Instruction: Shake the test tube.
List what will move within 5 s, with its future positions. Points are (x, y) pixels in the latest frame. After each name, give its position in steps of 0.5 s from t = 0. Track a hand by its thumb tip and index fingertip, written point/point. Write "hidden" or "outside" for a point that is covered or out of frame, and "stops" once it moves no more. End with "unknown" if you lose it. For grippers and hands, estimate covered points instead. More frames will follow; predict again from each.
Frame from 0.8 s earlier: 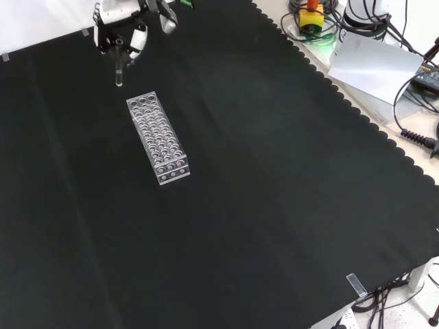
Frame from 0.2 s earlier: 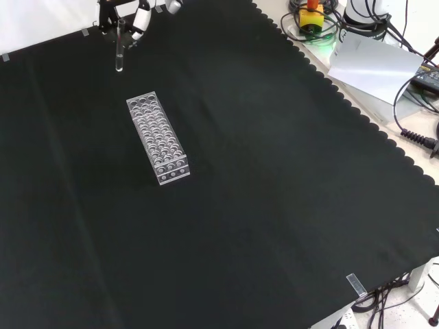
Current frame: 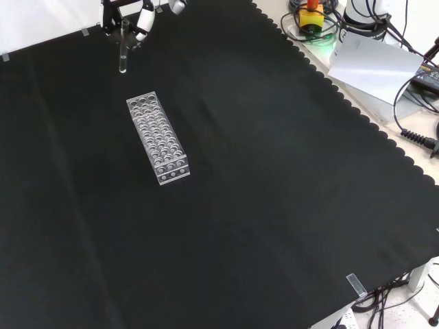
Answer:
clear glass test tube: (124, 47) (139, 64) (138, 47) (136, 26) (132, 5) (135, 15) (136, 22) (150, 45) (141, 26) (136, 13) (137, 12)
five-fingered robot hand: (132, 45)/(117, 34) (148, 63)/(133, 51) (147, 45)/(132, 33) (145, 30)/(131, 19) outside outside (147, 18)/(132, 8) (160, 44)/(144, 34) (151, 24)/(136, 13) (146, 11)/(131, 1) (146, 10)/(132, 0)

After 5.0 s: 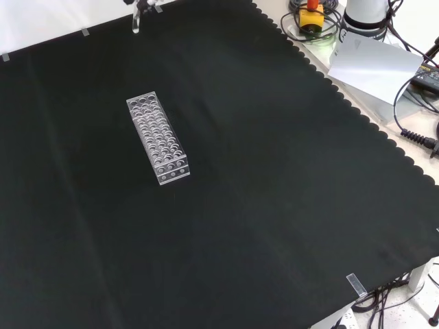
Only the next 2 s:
clear glass test tube: (137, 12) (147, 42) (147, 43) (141, 26) (135, 9)
five-fingered robot hand: (146, 10)/(132, 0) (156, 39)/(141, 30) (156, 41)/(141, 32) (150, 23)/(135, 16) (143, 5)/(129, 0)

